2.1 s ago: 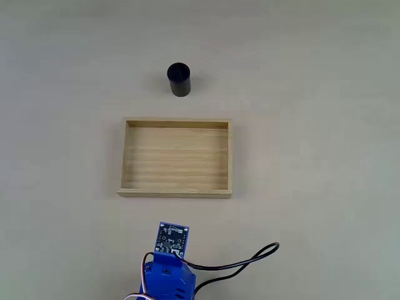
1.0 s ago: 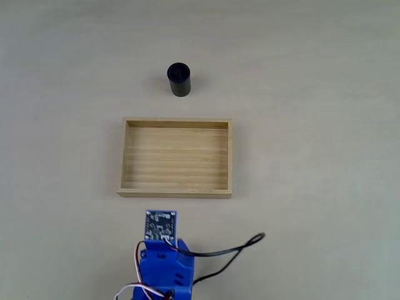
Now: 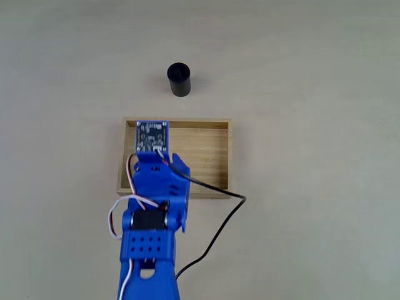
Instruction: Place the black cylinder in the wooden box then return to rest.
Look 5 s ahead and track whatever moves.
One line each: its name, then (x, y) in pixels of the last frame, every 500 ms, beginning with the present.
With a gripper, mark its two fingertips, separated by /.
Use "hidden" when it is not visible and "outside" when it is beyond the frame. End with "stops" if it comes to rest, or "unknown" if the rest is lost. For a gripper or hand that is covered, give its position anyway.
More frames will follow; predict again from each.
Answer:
blue robot gripper: (162, 154)/(174, 154) (160, 125)/(175, 124) (160, 100)/(178, 98) (163, 93)/(184, 91) (166, 88)/(191, 86) (168, 84)/(194, 82) (169, 81)/(196, 80) (170, 79)/(198, 77) (171, 75)/(198, 73) (171, 73)/(197, 71) (171, 73)/(195, 71)

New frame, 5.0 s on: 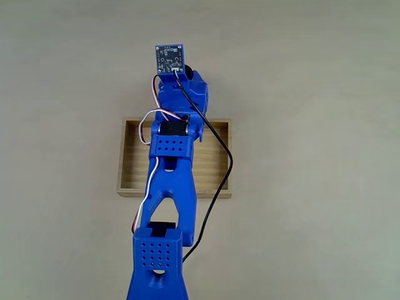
black cylinder: (182, 80) (178, 81) (176, 79) (164, 107) (168, 120) (172, 132) (172, 139) (171, 145) (170, 148) stops
blue robot gripper: (171, 73)/(195, 71) (167, 74)/(190, 71) (163, 71)/(188, 68) (151, 99)/(176, 96) (155, 111)/(180, 108) (160, 123)/(185, 120) (160, 130)/(185, 127) (159, 136)/(183, 133) (159, 140)/(183, 136) stops

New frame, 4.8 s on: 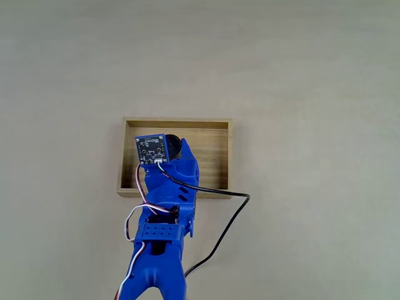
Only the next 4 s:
blue robot gripper: (159, 142)/(183, 138) (159, 140)/(183, 136) (158, 138)/(182, 135) (158, 144)/(180, 142) (162, 175)/(172, 174) (169, 209)/(175, 209) (170, 231)/(175, 232) (169, 243)/(174, 244) (168, 249)/(173, 250)

